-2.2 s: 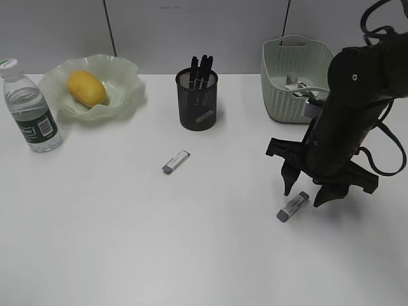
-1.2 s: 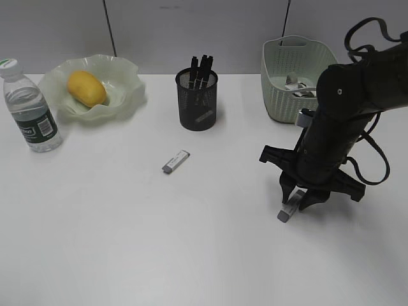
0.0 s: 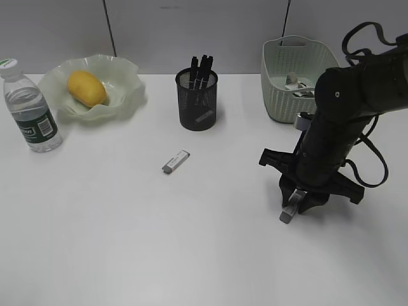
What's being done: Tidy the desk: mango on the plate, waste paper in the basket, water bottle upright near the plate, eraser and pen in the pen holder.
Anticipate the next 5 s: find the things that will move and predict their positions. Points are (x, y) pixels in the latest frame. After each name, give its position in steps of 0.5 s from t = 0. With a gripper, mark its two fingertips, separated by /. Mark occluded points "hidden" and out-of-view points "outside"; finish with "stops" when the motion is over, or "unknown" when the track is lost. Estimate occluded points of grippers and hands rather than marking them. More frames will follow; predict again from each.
grey and white eraser: (292, 206) (290, 204) (245, 62) (218, 52) (199, 69) (194, 85) (193, 107) stops
robot's right gripper: (286, 202)/(301, 208) (287, 200)/(298, 204) (241, 65)/(251, 67) (213, 35)/(222, 39) (196, 60)/(204, 63) (190, 65)/(210, 71) (208, 59)/(230, 58) (282, 53)/(308, 45) (394, 153)/outside outside outside

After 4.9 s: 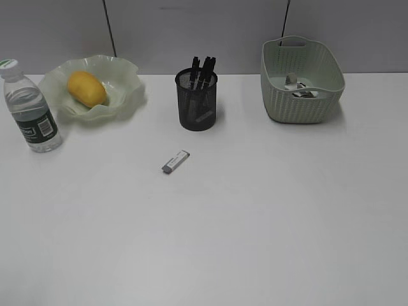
grey and white eraser: (176, 162) (176, 162) (176, 162) (176, 162) (176, 162) (176, 162) (176, 162) (176, 162) (176, 148) (181, 125) (186, 104)
robot's left gripper: outside outside (81, 110)/(104, 121) (153, 136)/(172, 145) (157, 148)/(175, 158) (163, 149)/(180, 159) (167, 152)/(182, 161) (169, 159)/(179, 165) (170, 160)/(176, 164) (187, 71)/(195, 74) (191, 65)/(199, 68)

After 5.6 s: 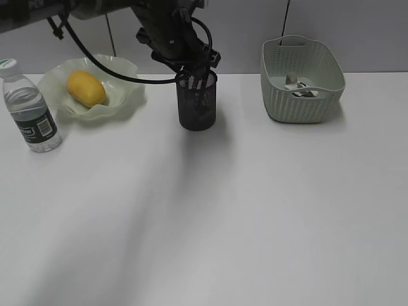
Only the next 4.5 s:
grey and white eraser: (193, 78) (195, 88) (197, 98) (198, 105) stops
robot's left gripper: (181, 68)/(200, 74) (141, 9)/(165, 15) outside outside outside stops

